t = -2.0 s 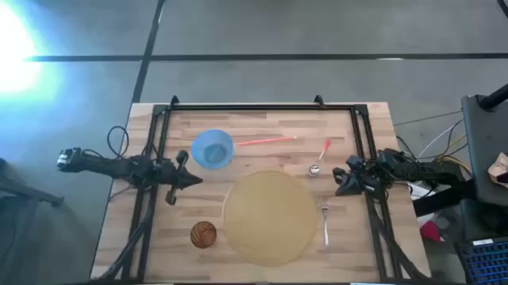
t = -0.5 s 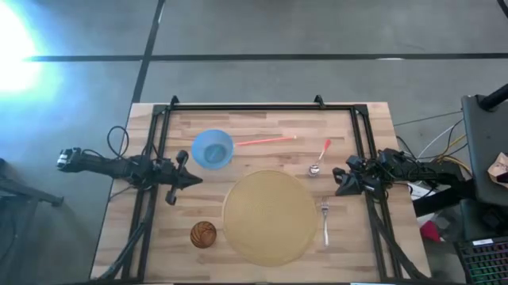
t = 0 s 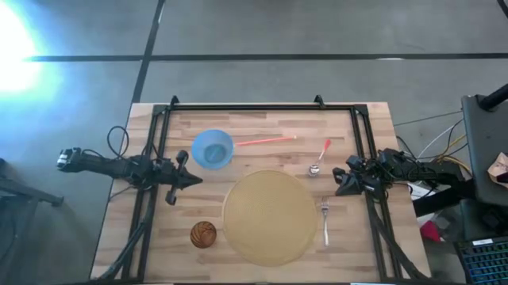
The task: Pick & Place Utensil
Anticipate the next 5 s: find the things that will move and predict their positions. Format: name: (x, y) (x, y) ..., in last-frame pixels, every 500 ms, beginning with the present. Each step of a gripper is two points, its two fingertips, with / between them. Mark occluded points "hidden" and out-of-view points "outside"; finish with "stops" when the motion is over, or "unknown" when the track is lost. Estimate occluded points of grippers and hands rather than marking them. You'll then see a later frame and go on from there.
robot's left gripper: (203, 183)/(203, 183) (203, 183)/(203, 183) (203, 183)/(203, 183) (203, 183)/(203, 183) (203, 183)/(203, 183) (204, 183)/(203, 183) (203, 183)/(203, 183) (203, 182)/(203, 182) (203, 176)/(203, 176) (203, 173)/(203, 174) (198, 146)/(201, 154)

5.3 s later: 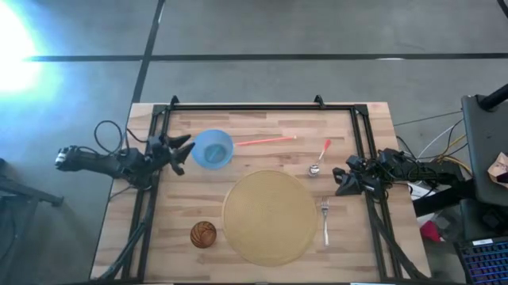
blue plastic bowl: (213, 149) (213, 149) (213, 149) (213, 149) (213, 149) (213, 149) (213, 149) (214, 149) (215, 150) (218, 152) (229, 151)
robot's left gripper: (194, 138)/(198, 145) (185, 125)/(193, 129) (189, 124)/(197, 128) (190, 127)/(198, 130) (192, 130)/(199, 134) (193, 134)/(201, 138) (195, 138)/(202, 141) (199, 141)/(199, 141) (200, 140)/(200, 140) (204, 139)/(204, 139) (217, 136)/(217, 136)

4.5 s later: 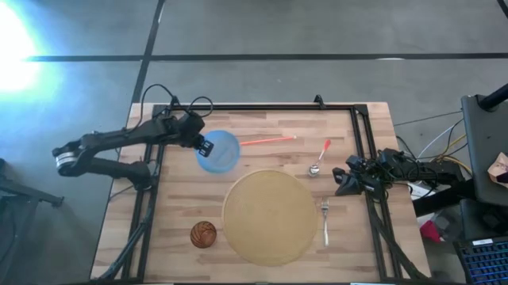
blue plastic bowl: (218, 152) (229, 151) (244, 157) (247, 161) (250, 164) (253, 162) (254, 158) (254, 156) (255, 155) stops
robot's left gripper: (204, 139)/(204, 139) (217, 136)/(217, 136) (232, 140)/(232, 140) (235, 141)/(235, 141) (240, 149)/(240, 149) (240, 141)/(240, 141) (240, 139)/(240, 139) stops
robot's right gripper: (336, 194)/(336, 194) (336, 194)/(336, 194) (336, 194)/(336, 194) (327, 175)/(327, 175) (332, 147)/(332, 147) (326, 145)/(326, 145) (309, 150)/(309, 150) (299, 161)/(299, 161) (284, 146)/(284, 146) (275, 148)/(276, 143) (273, 146)/(276, 136)

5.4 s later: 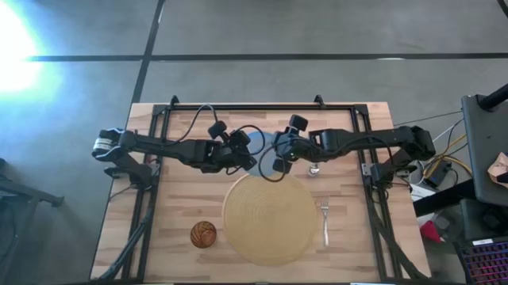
blue plastic bowl: (262, 154) (264, 154) (266, 158) (269, 159) (277, 164) (289, 169) (293, 179) (283, 196) (279, 203) (272, 212) (266, 220)
robot's left gripper: (246, 136)/(246, 136) (246, 136)/(246, 136) (248, 137)/(251, 141) (246, 133)/(252, 142) (243, 138)/(247, 147) (232, 134)/(236, 143) (227, 137)/(231, 146) (225, 141)/(229, 150) (222, 142)/(226, 151) (218, 152)/(222, 161) (214, 158)/(218, 167)
robot's right gripper: (275, 143)/(278, 135) (276, 138)/(276, 138) (278, 140)/(278, 140) (280, 141)/(280, 141) (283, 142)/(283, 142) (297, 145)/(297, 145) (303, 159)/(304, 159) (286, 181)/(286, 180) (283, 185)/(283, 185) (274, 189)/(274, 189) (267, 198)/(267, 198)

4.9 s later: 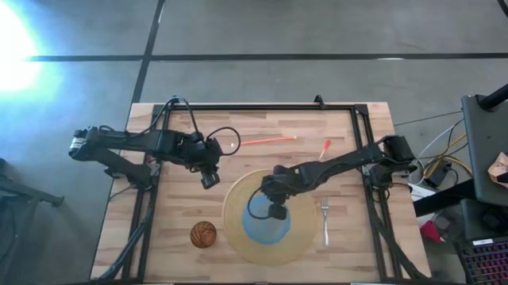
robot's left gripper: (214, 158)/(218, 167) (214, 158)/(218, 167) (214, 158)/(218, 167) (214, 158)/(217, 167) (211, 164)/(214, 173) (207, 183)/(208, 193) (201, 205)/(201, 216) (202, 210)/(202, 220) (203, 216)/(202, 225) (201, 217)/(201, 222) (201, 221)/(201, 221)
robot's right gripper: (268, 197)/(268, 197) (268, 202)/(268, 202) (270, 203)/(270, 201) (271, 203)/(271, 198) (275, 199)/(274, 192) (288, 186)/(288, 181) (298, 181)/(298, 177) stops

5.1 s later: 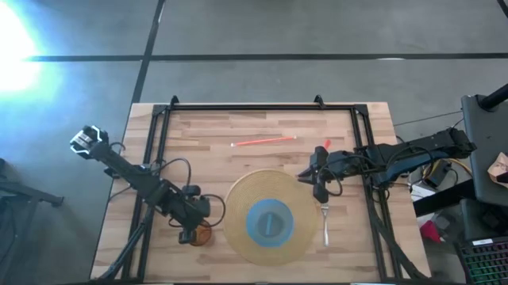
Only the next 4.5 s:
amber cup: (199, 232) (218, 212) (227, 186) (228, 179) (231, 192) (234, 199) stops
robot's left gripper: (203, 221)/(203, 222) (218, 197)/(218, 197) (224, 170)/(225, 170) (222, 169)/(222, 169) (226, 180)/(226, 181) (232, 187)/(232, 187) (232, 188)/(232, 188) stops

